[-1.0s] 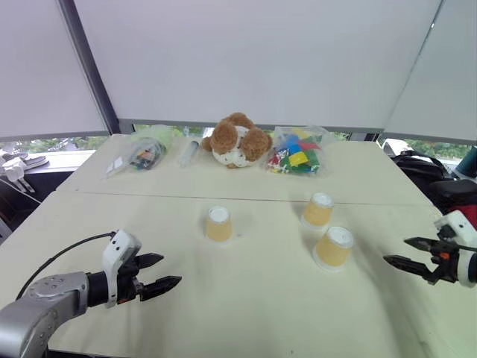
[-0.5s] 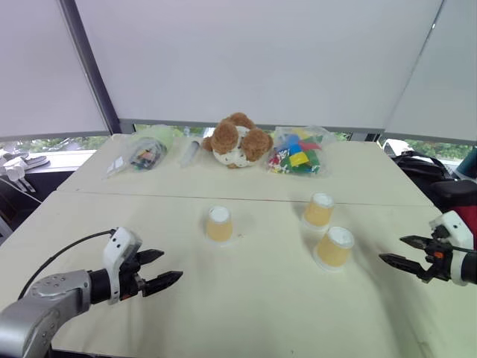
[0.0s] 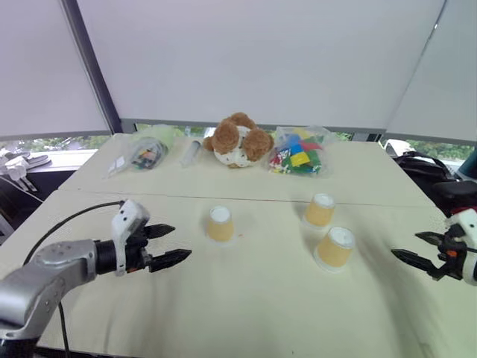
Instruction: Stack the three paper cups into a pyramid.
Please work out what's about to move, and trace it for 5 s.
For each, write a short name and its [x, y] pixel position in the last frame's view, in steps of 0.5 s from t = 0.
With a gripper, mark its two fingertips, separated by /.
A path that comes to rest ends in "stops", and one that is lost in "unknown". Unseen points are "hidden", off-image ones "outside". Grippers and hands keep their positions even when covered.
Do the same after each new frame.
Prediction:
tan paper cup: [333, 248] [332, 247] [329, 245] [326, 245] [280, 256] [275, 262] stops
tan paper cup: [317, 211] [317, 211] [317, 211] [317, 211] [317, 211] [317, 211] [317, 211] [317, 211] [318, 218] [321, 254] [312, 265]
left gripper: [176, 228]/[192, 251] [202, 239]/[215, 271] [199, 251]/[212, 282] [197, 254]/[210, 286] [196, 256]/[209, 287] [199, 248]/[212, 280] [206, 239]/[218, 271] [205, 243]/[218, 276] [203, 245]/[216, 278] stops
right gripper: [414, 234]/[391, 251] [353, 232]/[333, 247] [344, 228]/[323, 242] [336, 225]/[315, 238] [287, 233]/[271, 252] [294, 214]/[282, 235] [321, 191]/[301, 205] [327, 192]/[306, 204] [327, 200]/[310, 211] [324, 229]/[312, 251] [312, 239]/[303, 264]

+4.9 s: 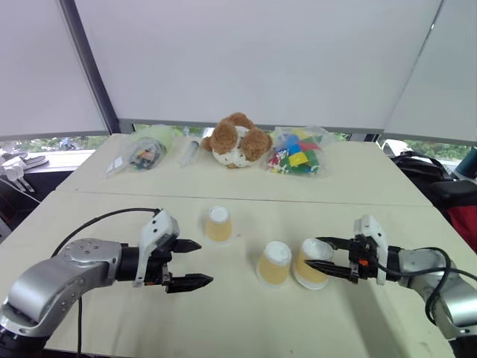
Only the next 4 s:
tan paper cup: [219, 225] [219, 225] [219, 225] [219, 225] [220, 226] [252, 193] [298, 213] [305, 233] [306, 236]
left gripper: [202, 247]/[214, 279] [203, 250]/[215, 283] [194, 213]/[209, 237] [211, 201]/[226, 222] [219, 206]/[232, 224] [248, 167]/[261, 190] [298, 184]/[308, 213] [311, 207]/[315, 239] [307, 213]/[312, 254]
right gripper: [315, 238]/[304, 261] [303, 242]/[297, 274] [322, 209]/[315, 236] [333, 214]/[325, 240] [337, 218]/[326, 244] [355, 229]/[342, 252] [364, 239]/[349, 264] [360, 242]/[342, 265] [351, 240]/[334, 263]

